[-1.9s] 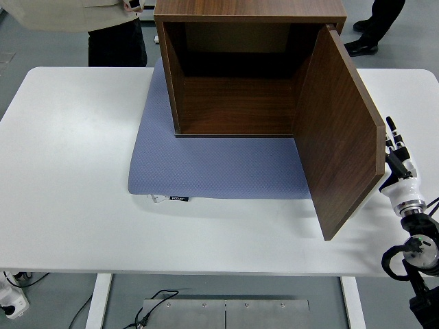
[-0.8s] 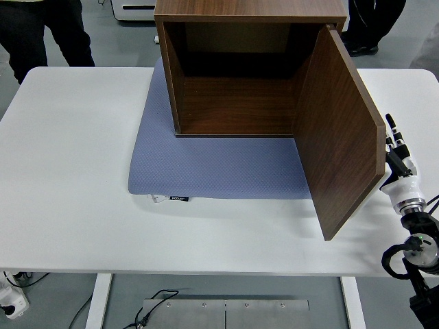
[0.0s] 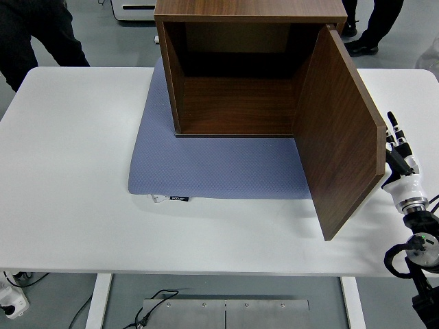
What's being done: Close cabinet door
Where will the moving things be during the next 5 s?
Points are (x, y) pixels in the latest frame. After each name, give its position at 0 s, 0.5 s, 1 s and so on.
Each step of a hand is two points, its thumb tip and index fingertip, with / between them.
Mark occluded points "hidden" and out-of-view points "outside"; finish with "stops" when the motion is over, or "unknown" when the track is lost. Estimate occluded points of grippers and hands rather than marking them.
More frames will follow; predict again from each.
wooden cabinet door with white handle: (338, 130) (338, 130) (338, 130) (338, 130) (338, 130) (338, 130) (337, 131) (329, 133) (305, 132) (282, 123) (264, 112)
black and white five-fingered robot hand: (377, 136)/(370, 130) (379, 133)/(373, 128) (390, 127)/(383, 125) (401, 143)/(392, 135) (401, 164)/(390, 150) (387, 185)/(377, 165) (362, 202)/(353, 177) (335, 220)/(326, 189) (309, 222)/(296, 189) (279, 221)/(262, 184) (256, 212)/(239, 174)

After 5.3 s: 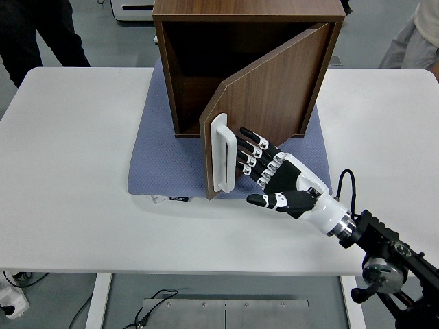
wooden cabinet door with white handle: (258, 106) (252, 96) (249, 89) (248, 83) (248, 78) stops
black and white five-fingered robot hand: (248, 199)/(235, 164) (238, 167)/(221, 134) (229, 146)/(216, 119) (223, 126)/(213, 104) (222, 112)/(216, 91) (224, 98)/(220, 81) (227, 97)/(224, 83) (239, 111)/(234, 91) (288, 126)/(279, 106) (341, 128)/(334, 111) (349, 120)/(344, 115)

